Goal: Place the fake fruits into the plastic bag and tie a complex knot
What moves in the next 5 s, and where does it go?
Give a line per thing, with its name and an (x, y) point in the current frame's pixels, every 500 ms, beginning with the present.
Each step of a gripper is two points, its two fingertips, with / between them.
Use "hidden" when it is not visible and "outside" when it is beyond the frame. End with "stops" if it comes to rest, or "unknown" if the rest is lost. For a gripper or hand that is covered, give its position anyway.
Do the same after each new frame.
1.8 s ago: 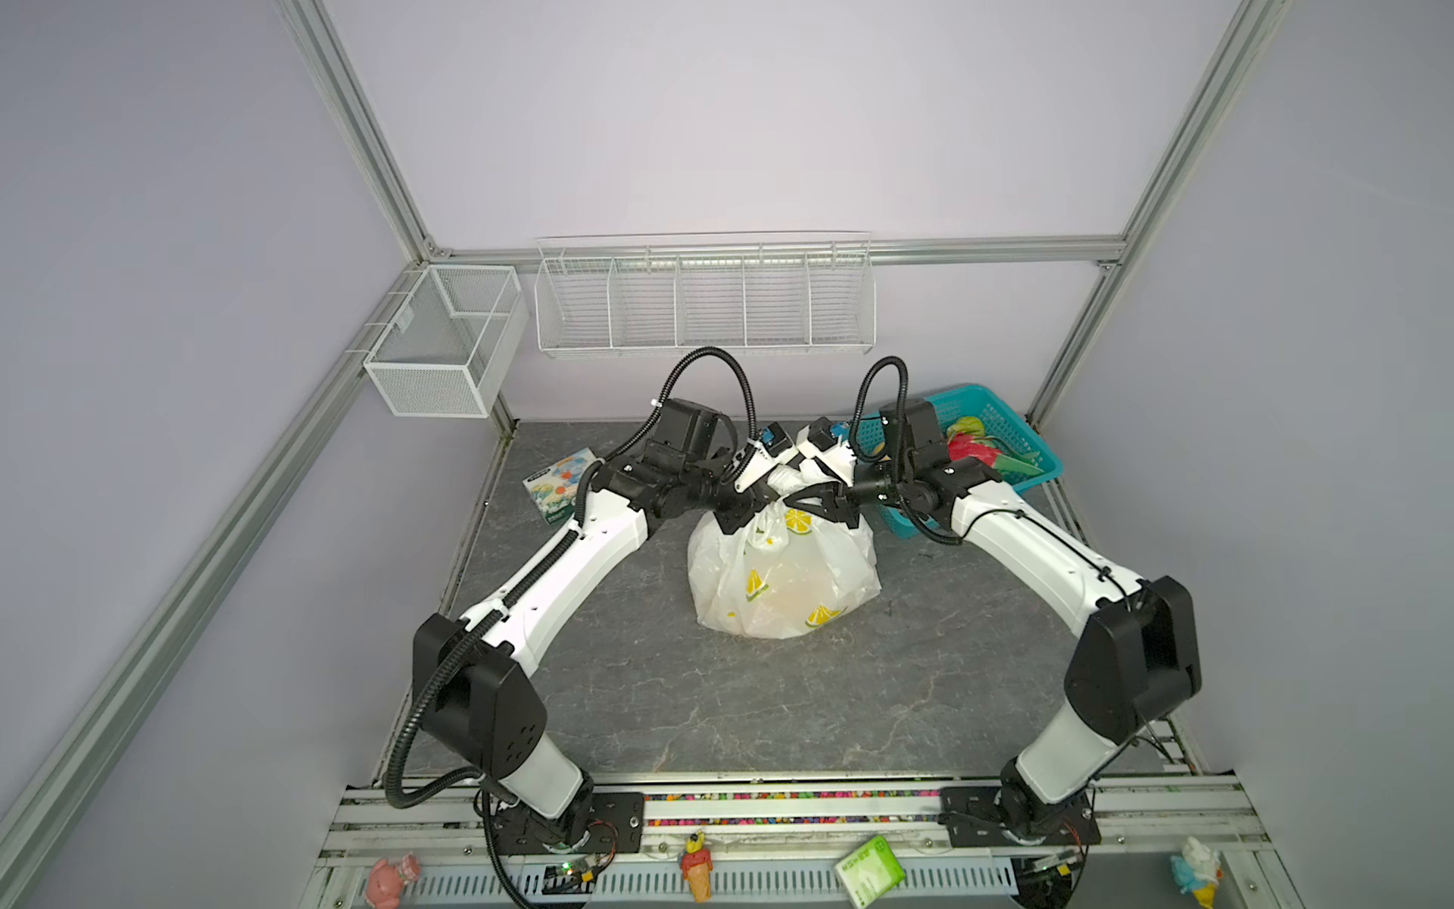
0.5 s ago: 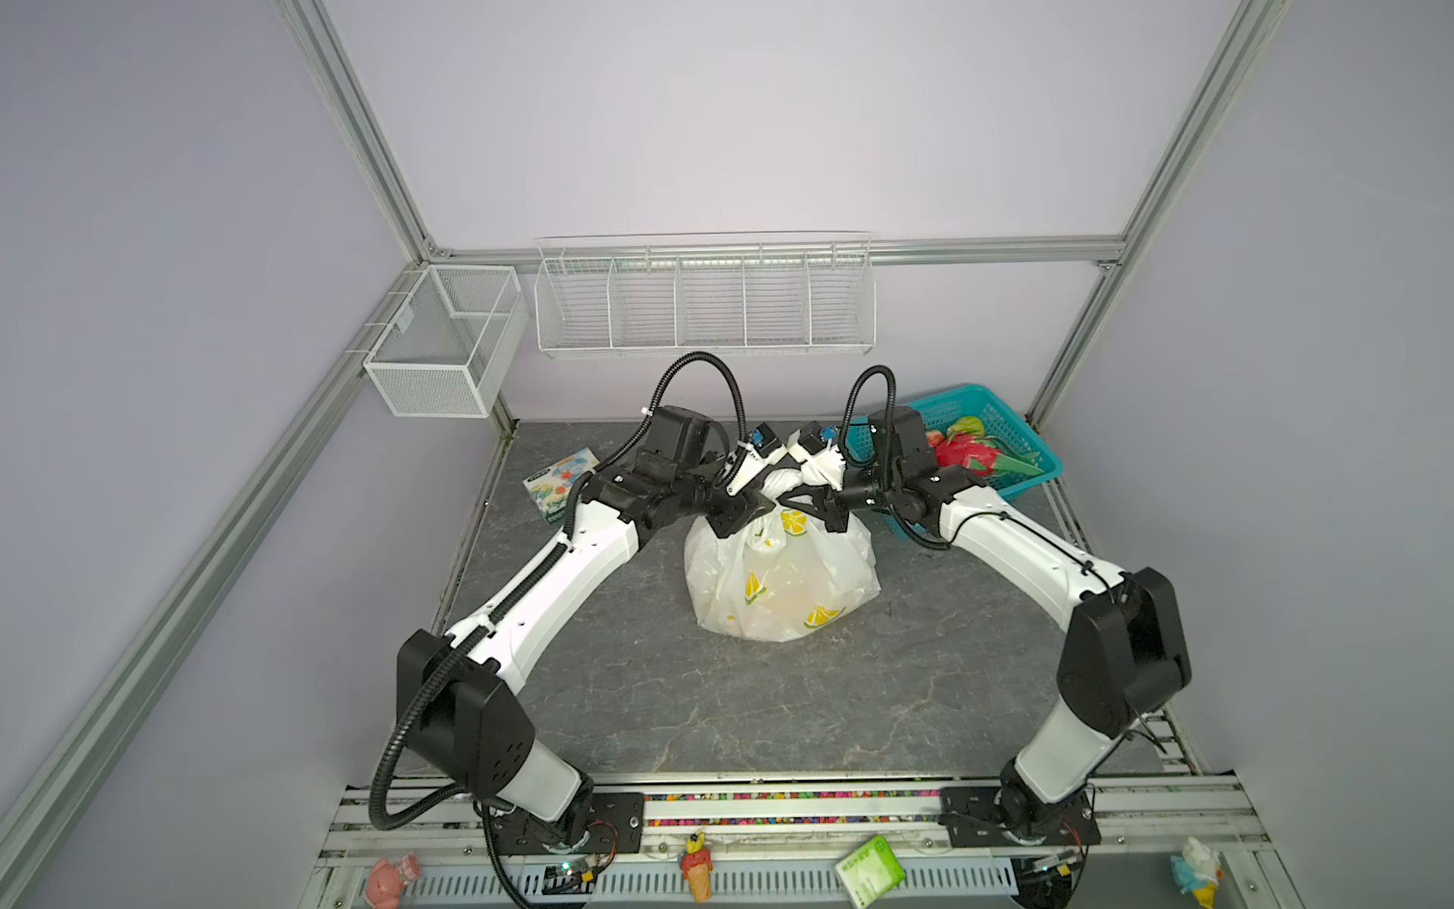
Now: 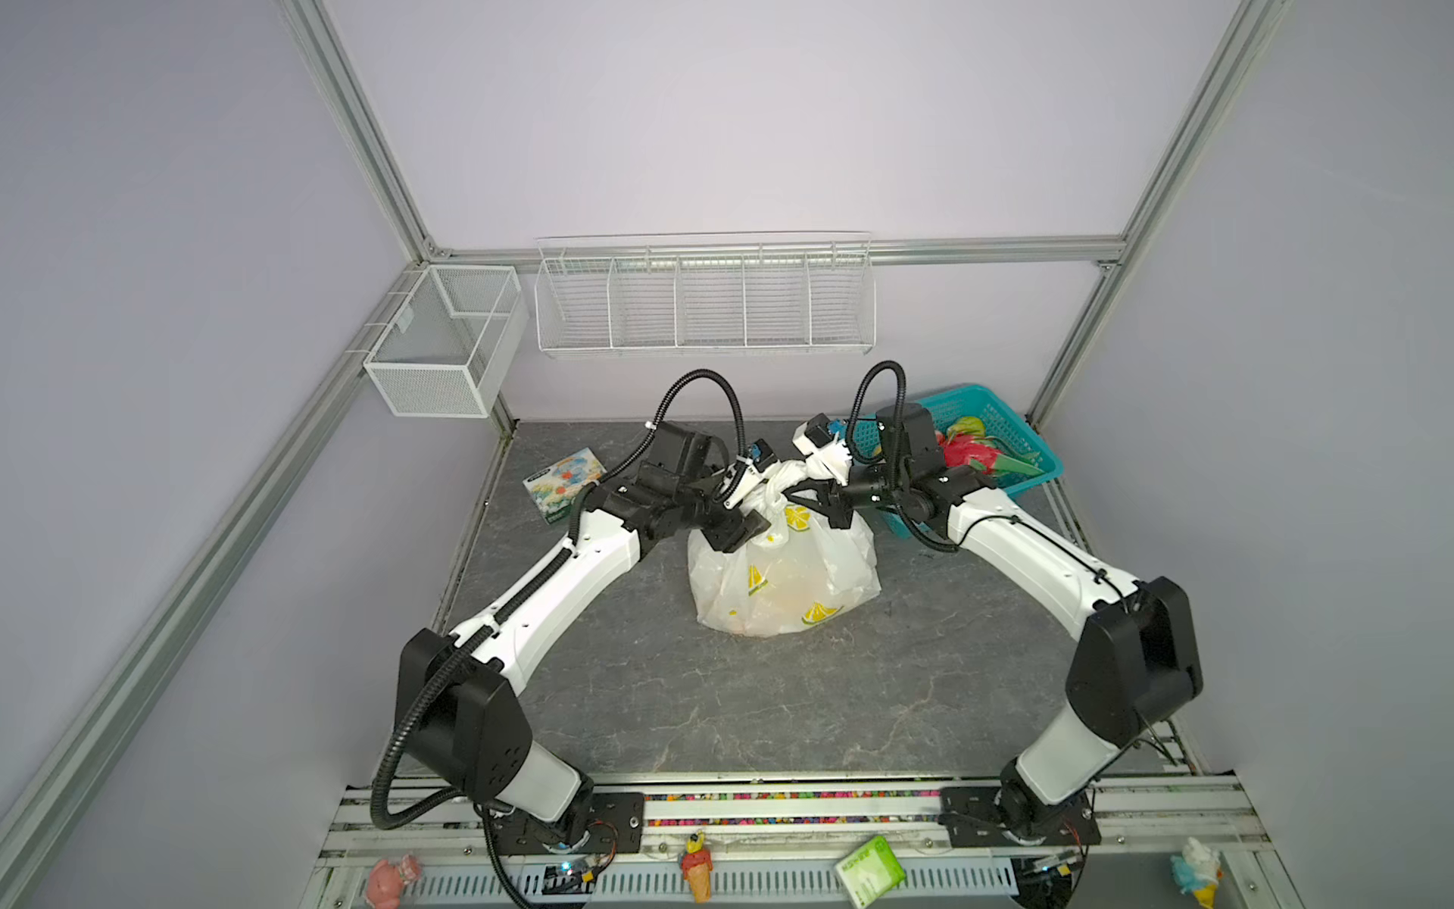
left gripper: (768, 520)/(763, 527) (757, 511)/(754, 520) (764, 504)/(762, 511) (770, 499)/(768, 506) (775, 493)/(773, 500) (779, 485)/(777, 492) (778, 482)/(776, 489) (783, 477)/(780, 485) stops

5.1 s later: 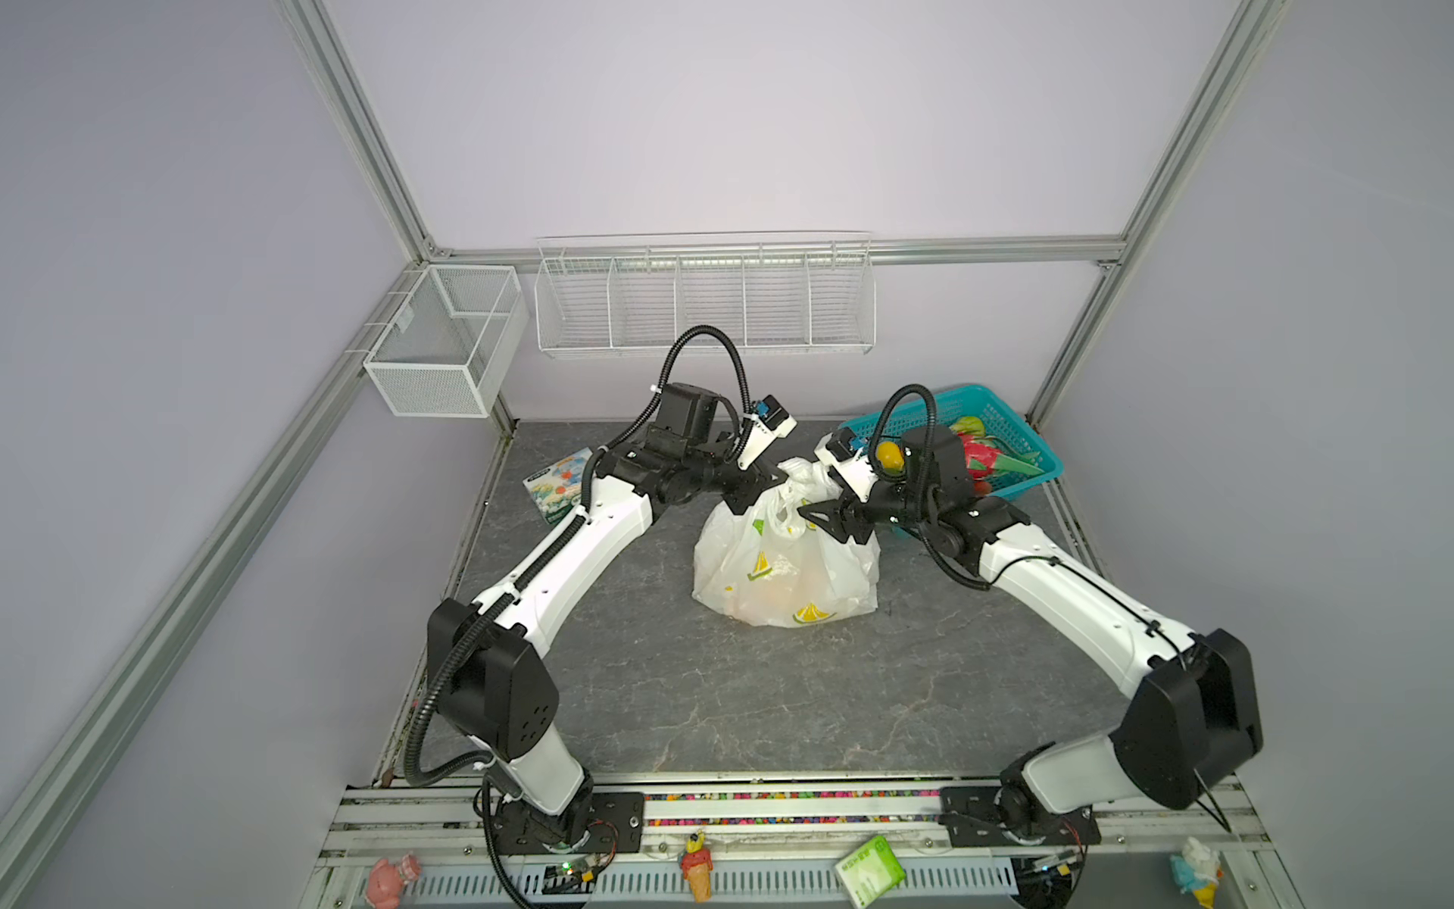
left gripper: (788, 475)/(784, 482) (791, 477)/(786, 484) (791, 477)/(786, 484) (791, 477)/(786, 484) (791, 477)/(786, 484) (789, 481)/(785, 487) (782, 498)/(778, 504) (772, 504)/(768, 511) (770, 495)/(766, 504) (788, 504)/(784, 514) (790, 521)/(787, 528)
right gripper: (800, 507)/(802, 514) (788, 507)/(791, 514) (784, 498)/(786, 504) (784, 500)/(786, 506) (789, 493)/(791, 499) (785, 495)/(788, 501) (783, 490)/(785, 497) (782, 477)/(784, 484) (777, 482)/(779, 489) (782, 473)/(784, 479) (785, 471)/(785, 479)

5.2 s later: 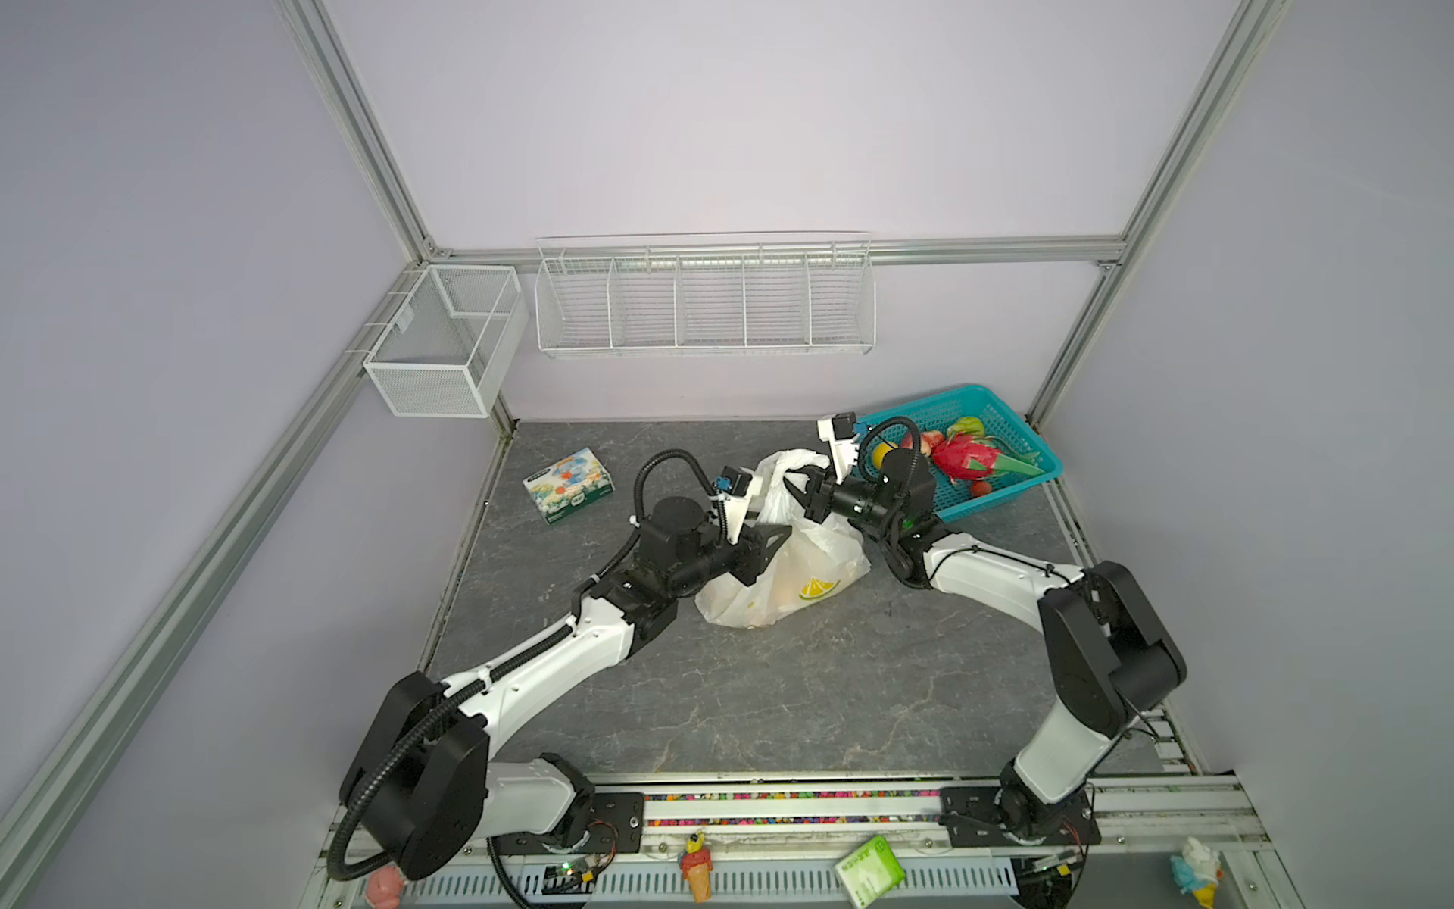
left gripper: (791, 527)/(788, 534) (796, 526)/(792, 534) (778, 520)/(792, 539) (757, 516)/(775, 536) (770, 515)/(768, 525) (775, 515)/(779, 530) (744, 521)/(752, 549) (724, 516)/(724, 550) (741, 493)/(741, 511) (750, 500)/(748, 511) (749, 502)/(747, 511)
right gripper: (786, 470)/(786, 479) (789, 468)/(789, 477) (787, 474)/(786, 485) (783, 480)/(782, 494) (783, 480)/(784, 494) (785, 482)/(787, 498) (783, 491)/(784, 506) stops

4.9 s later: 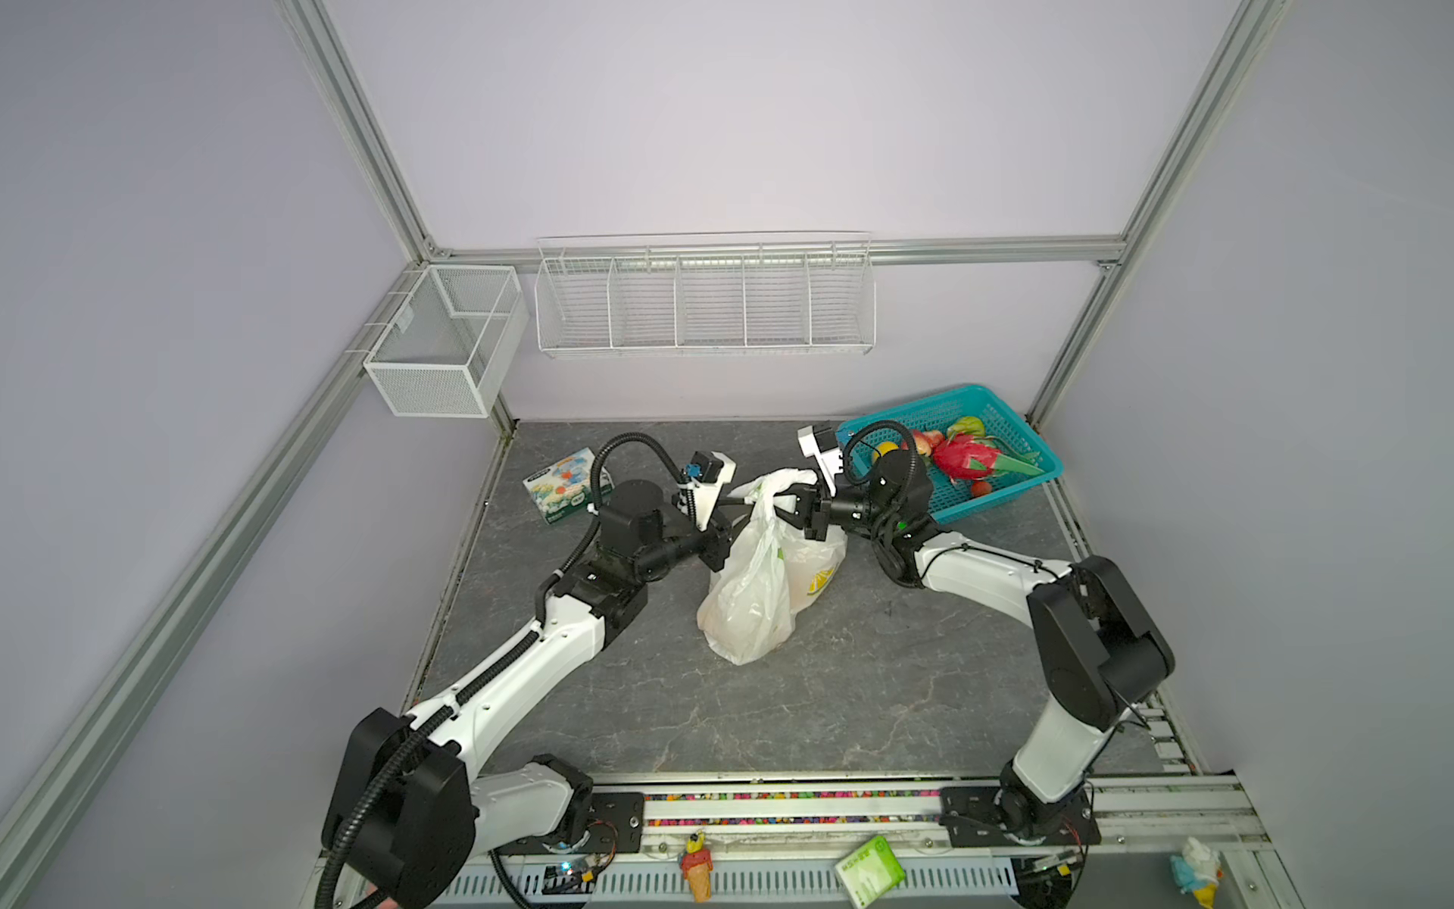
left gripper: (750, 502)/(748, 511) (748, 502)/(745, 511) (732, 498)/(729, 509) (726, 501)/(724, 511) (725, 502)/(722, 511) (723, 502)/(721, 511) (717, 503)/(714, 512) (711, 507)/(709, 516) (710, 517)/(708, 525) (709, 528)/(707, 535) (700, 536)/(697, 543)
right gripper: (775, 493)/(775, 509) (772, 493)/(772, 507) (766, 500)/(768, 507) (788, 479)/(779, 507) (790, 469)/(778, 490) (786, 479)/(781, 491) (798, 495)/(798, 502) (812, 501)/(814, 508) (829, 496)/(829, 505) (845, 491)/(844, 502) (866, 489)/(864, 503)

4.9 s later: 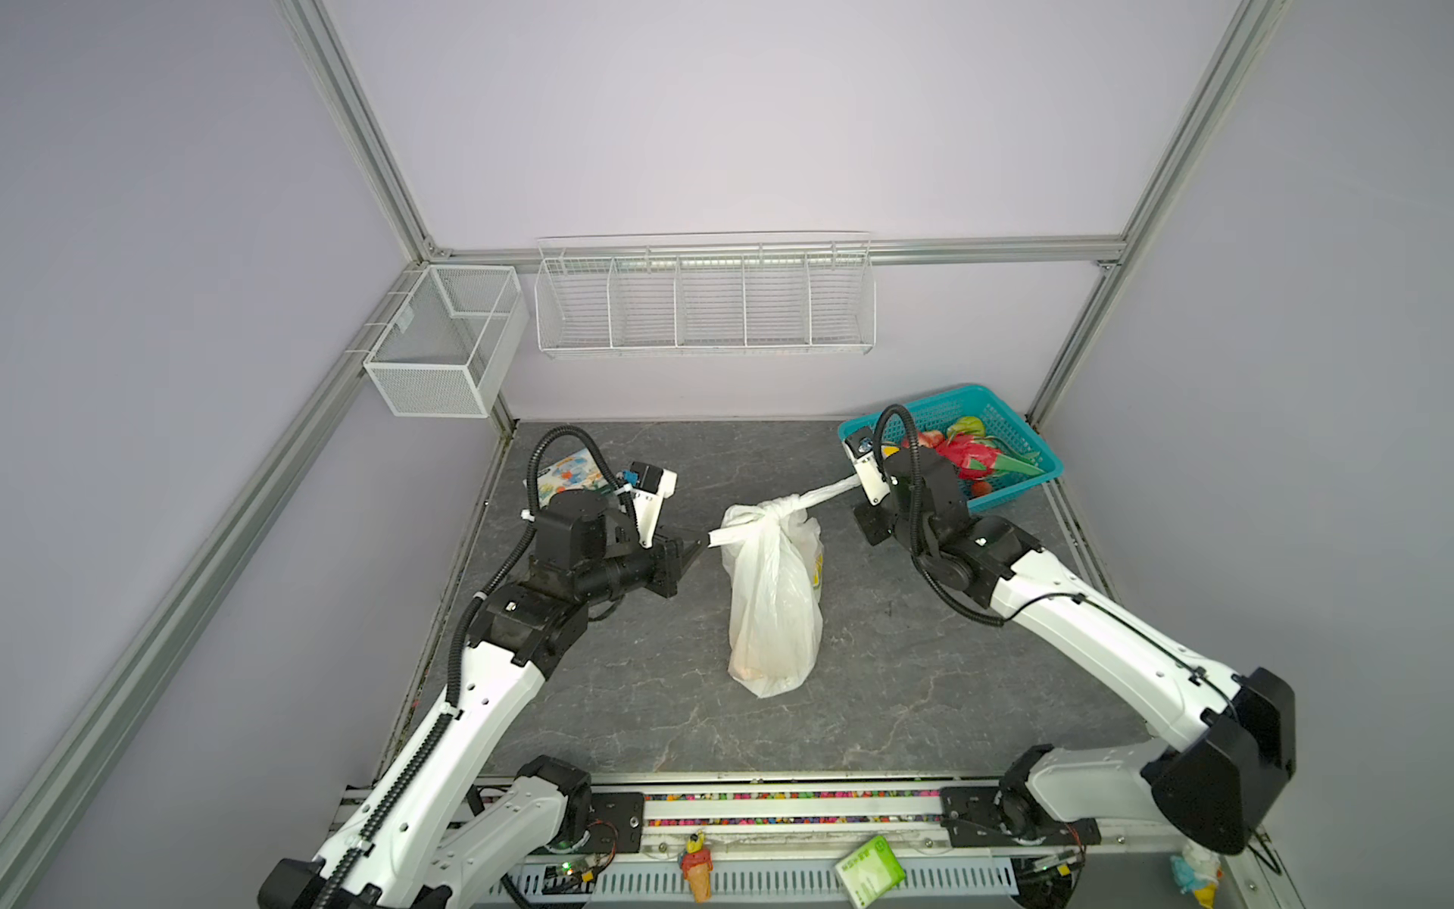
left gripper: (709, 536)/(706, 543) (674, 534)/(672, 541) (680, 534)/(678, 540) (683, 532)/(681, 539) (681, 534)/(679, 541) (684, 542)/(679, 554) (705, 538)/(693, 567) (716, 537)/(710, 560) (707, 538)/(702, 554) stops
right gripper: (859, 486)/(857, 500) (874, 498)/(874, 512) (820, 494)/(817, 503) (798, 482)/(796, 494) (832, 506)/(832, 517) (854, 521)/(854, 530) (852, 523)/(852, 532) (853, 524)/(853, 533) (861, 530)/(861, 539) (868, 536)/(868, 545) (869, 541)/(869, 550)

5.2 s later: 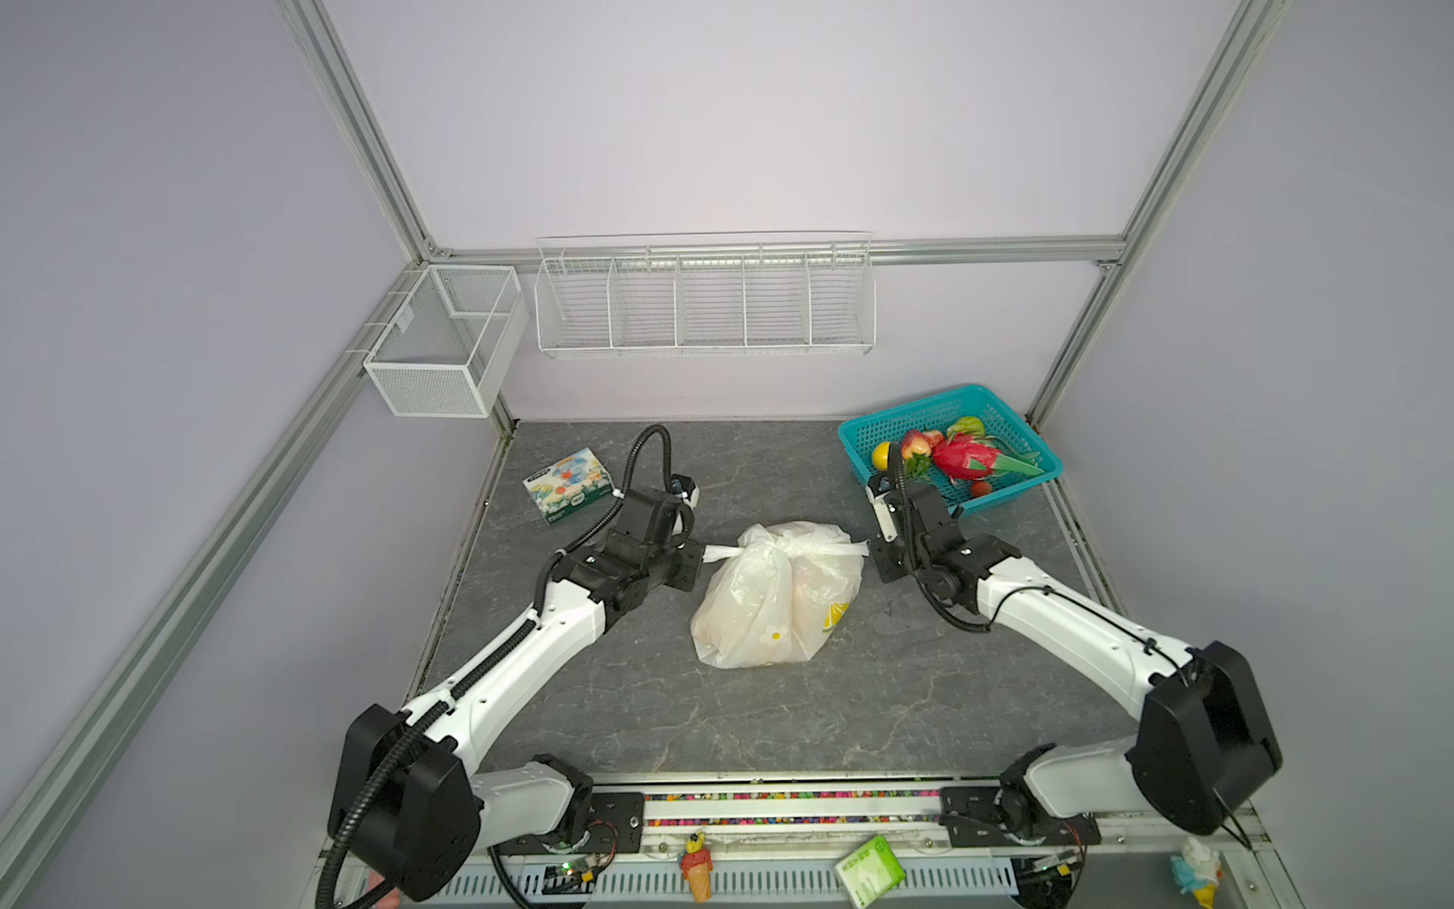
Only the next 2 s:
left gripper: (704, 548)/(702, 557) (672, 519)/(675, 564) (651, 517)/(657, 566) (632, 522)/(640, 566) (613, 526)/(624, 566)
right gripper: (870, 543)/(870, 552) (899, 530)/(902, 564) (917, 531)/(918, 569) (933, 535)/(931, 573) (949, 540)/(943, 576)

